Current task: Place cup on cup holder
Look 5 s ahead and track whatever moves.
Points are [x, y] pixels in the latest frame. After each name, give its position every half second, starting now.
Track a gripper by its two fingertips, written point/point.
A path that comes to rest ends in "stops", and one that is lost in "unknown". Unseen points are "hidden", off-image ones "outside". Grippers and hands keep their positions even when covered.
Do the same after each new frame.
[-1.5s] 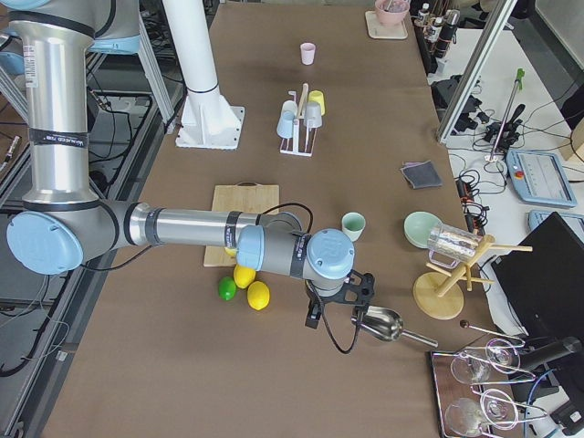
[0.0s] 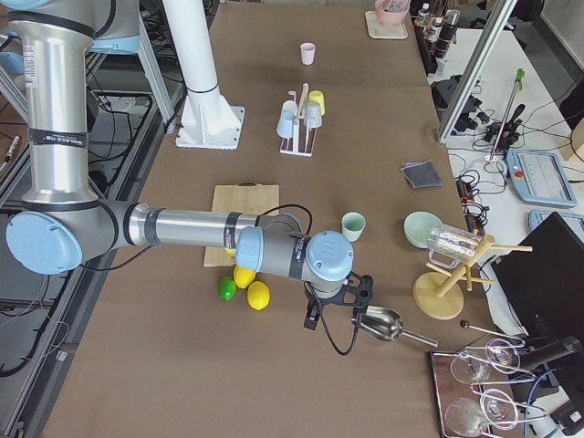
robot's left gripper: outside outside outside outside outside outside/[335, 4] [350, 2]/[336, 14] [344, 19]/[327, 28] [324, 40]/[307, 43] [313, 51]/[296, 52] [311, 54]/[294, 55]
robot's right gripper: [323, 285]/[313, 318] [322, 287]/[312, 320] [326, 288]/[318, 322] [328, 293]/[325, 327] [328, 293]/[327, 327] [328, 293]/[327, 327] [327, 293]/[326, 327] [335, 283]/[337, 317] [350, 258]/[356, 289] [356, 236]/[366, 264] [360, 214]/[374, 237]

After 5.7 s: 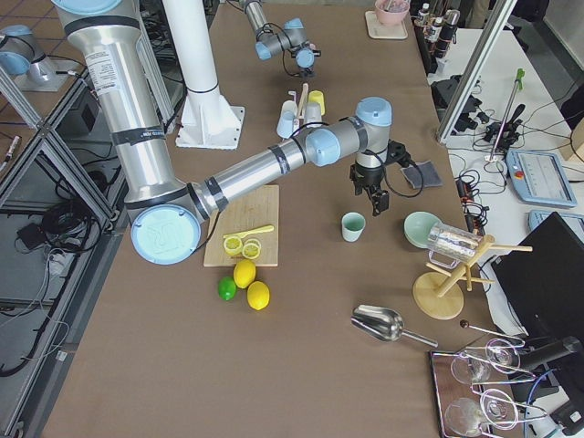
robot's left gripper: [313, 54]/[297, 54] [314, 55]/[298, 56] [314, 55]/[297, 56] [313, 55]/[297, 55] [313, 54]/[297, 54] [314, 53]/[298, 53] [314, 52]/[299, 53] [315, 50]/[303, 50] [319, 42]/[307, 43] [335, 35]/[322, 39] [349, 26]/[336, 32]
robot's right gripper: [359, 195]/[376, 214] [354, 188]/[371, 205] [351, 180]/[369, 194] [347, 181]/[365, 196] [349, 182]/[368, 196] [352, 193]/[371, 204] [359, 198]/[380, 210] [356, 201]/[377, 213] [352, 200]/[374, 212] [347, 202]/[369, 214] [346, 204]/[369, 214]

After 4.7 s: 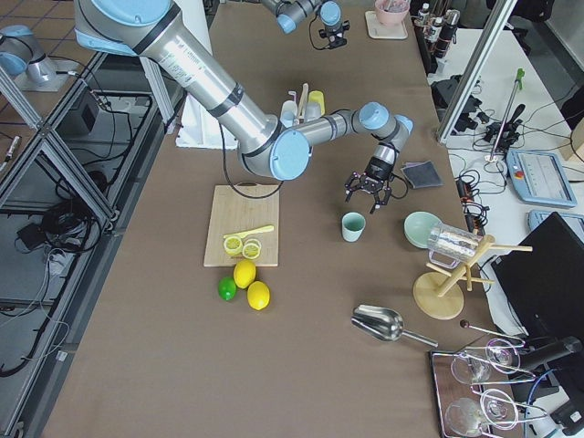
pink cup: hidden hidden [349, 22] [345, 26] [338, 35] [330, 44] [319, 54] [307, 65] [295, 76] [290, 81] [287, 83]
robot's left gripper: [341, 33]/[328, 37] [351, 23]/[338, 29] [354, 18]/[341, 28] [357, 25]/[345, 36] [362, 38]/[350, 48] [346, 48]/[331, 56] [314, 59]/[298, 62] [302, 74]/[285, 75] [302, 83]/[286, 87] [296, 84]/[281, 88] [296, 87]/[281, 91]
robot's right gripper: [346, 203]/[369, 214] [345, 206]/[368, 215] [341, 210]/[364, 220] [340, 215]/[363, 224] [341, 218]/[364, 226] [340, 221]/[364, 229] [340, 223]/[364, 231] [339, 225]/[363, 233] [339, 226]/[361, 234] [340, 227]/[359, 233] [343, 225]/[362, 230]

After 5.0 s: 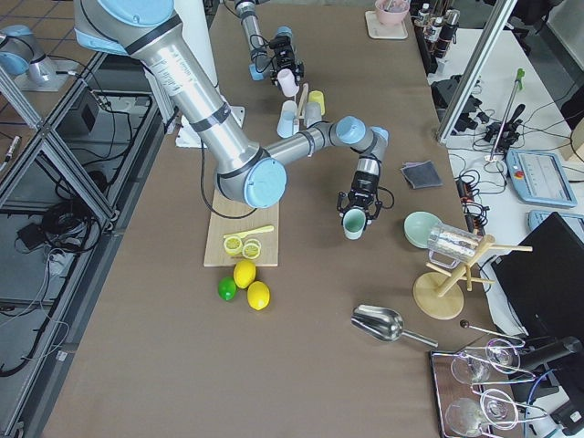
pink cup: [287, 83] [288, 85] [288, 88] [289, 88] [289, 89] [291, 96] stops
mint green cup: [354, 224] [361, 204] [367, 185] [372, 169] [376, 154] [372, 143] hidden hidden hidden [346, 111] [339, 109]
robot's left gripper: [296, 87]/[280, 91] [296, 90]/[281, 94] [297, 92]/[282, 96] [297, 93]/[282, 97] [297, 94]/[282, 98] [300, 92]/[280, 97] [300, 90]/[279, 95] [309, 85]/[288, 91] [334, 80]/[314, 88] [353, 71]/[335, 81] [354, 61]/[339, 72]
robot's right gripper: [343, 226]/[362, 231] [349, 209]/[369, 214] [358, 187]/[376, 193] [368, 168]/[385, 175] [369, 147]/[385, 156] [365, 134]/[380, 144] [364, 135]/[379, 144] [363, 131]/[378, 140] [358, 124]/[373, 133] [342, 114]/[357, 122] [334, 103]/[350, 111]

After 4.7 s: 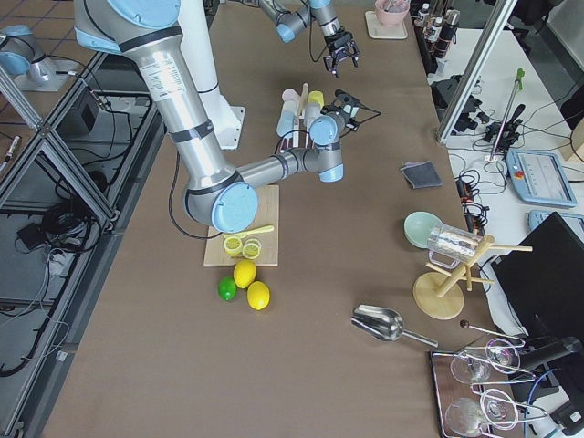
mint green cup: [346, 111] [336, 108] [325, 105] [319, 105] [318, 108] [316, 110] [315, 112] [313, 120] [310, 128] stops
robot's left gripper: [355, 69]/[338, 79] [351, 55]/[337, 66] [347, 37]/[338, 50] [331, 16]/[328, 26] outside/[323, 5] outside outside outside stops
robot's right gripper: [338, 110]/[353, 118] [331, 100]/[346, 108] [318, 101]/[333, 108] [313, 105]/[329, 110] [310, 107]/[325, 111] [310, 107]/[325, 112] [308, 109]/[324, 114] [306, 109]/[325, 115] [305, 110]/[326, 116] [313, 125]/[335, 132] [324, 147]/[345, 159]

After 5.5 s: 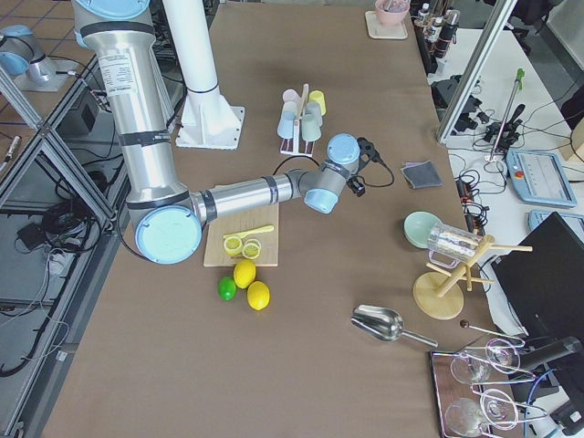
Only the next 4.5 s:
robot's right gripper: [339, 172]/[356, 191] [352, 202]/[361, 226] [353, 235]/[355, 262] [344, 263]/[342, 293] [339, 275]/[332, 307] [336, 279]/[328, 311] [334, 284]/[325, 316] [338, 286]/[333, 320] [333, 292]/[333, 326] [333, 292]/[334, 326]

